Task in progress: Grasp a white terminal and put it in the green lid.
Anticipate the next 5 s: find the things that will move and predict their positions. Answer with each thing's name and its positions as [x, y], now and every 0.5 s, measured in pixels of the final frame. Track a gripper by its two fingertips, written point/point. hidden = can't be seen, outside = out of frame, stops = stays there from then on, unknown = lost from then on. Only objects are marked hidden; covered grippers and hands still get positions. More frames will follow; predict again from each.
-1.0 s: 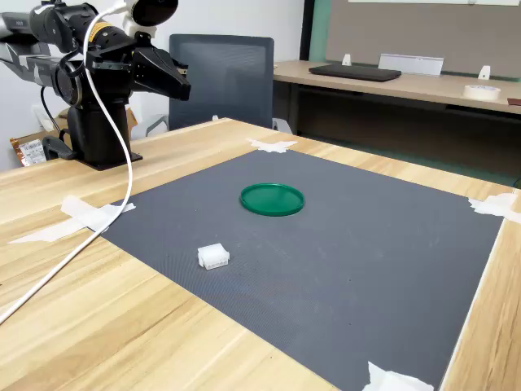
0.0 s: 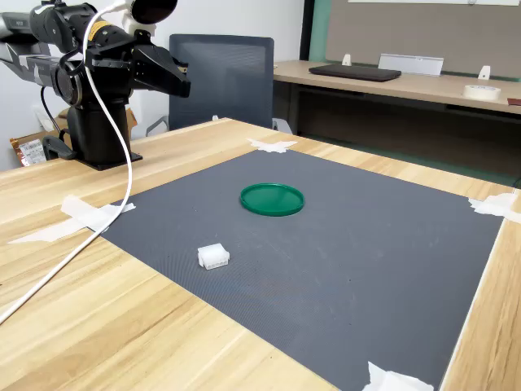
white terminal connector: [213, 257] [213, 257] [213, 257] [213, 257] [213, 257] [213, 257] [213, 257] [213, 257] [213, 257] [212, 257] [234, 179]
black robot gripper: [187, 90]/[186, 69] [203, 109]/[201, 90] [218, 128]/[217, 110] [234, 147]/[232, 130] [217, 167]/[220, 151] [207, 191]/[212, 173] [220, 227]/[220, 206] [211, 258]/[210, 237] [215, 268]/[211, 245] [214, 268]/[211, 255] [240, 189]/[232, 178]

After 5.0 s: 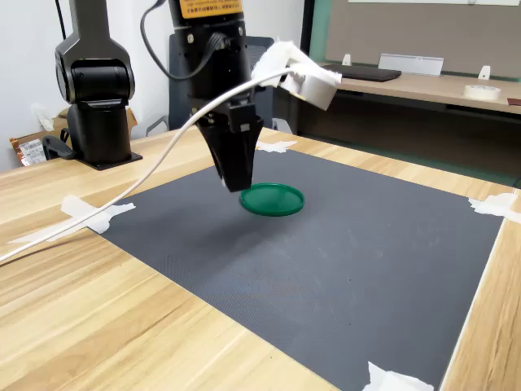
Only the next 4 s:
white terminal connector: [234, 179] [267, 135] [265, 158] [267, 178] [273, 194] stops
black robot gripper: [240, 189]/[232, 178] [274, 145]/[262, 137] [271, 167]/[259, 160] [274, 182]/[258, 174] [292, 170]/[269, 162] [332, 99]/[306, 99] outside [199, 16]/[171, 11] [187, 57]/[177, 40]

